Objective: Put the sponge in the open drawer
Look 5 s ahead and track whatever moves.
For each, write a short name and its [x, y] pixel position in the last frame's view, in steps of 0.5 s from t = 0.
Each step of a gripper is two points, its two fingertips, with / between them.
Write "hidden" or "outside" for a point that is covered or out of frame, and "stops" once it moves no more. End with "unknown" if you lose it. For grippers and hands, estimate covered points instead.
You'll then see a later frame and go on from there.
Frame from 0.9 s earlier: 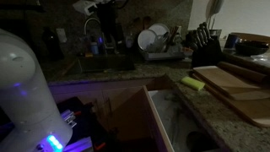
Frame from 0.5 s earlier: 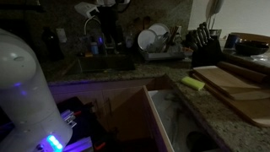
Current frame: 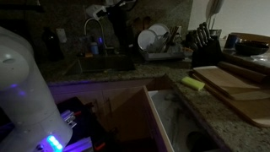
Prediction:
gripper: [131, 51]/[123, 45] [145, 76]/[140, 66] [164, 81]/[162, 68] [180, 73]/[184, 63] [182, 75]/[189, 65] [189, 79]/[195, 73] [189, 81]/[197, 73] [190, 70]/[198, 61] [187, 66]/[193, 56] [187, 78]/[193, 70] [188, 82]/[194, 75]

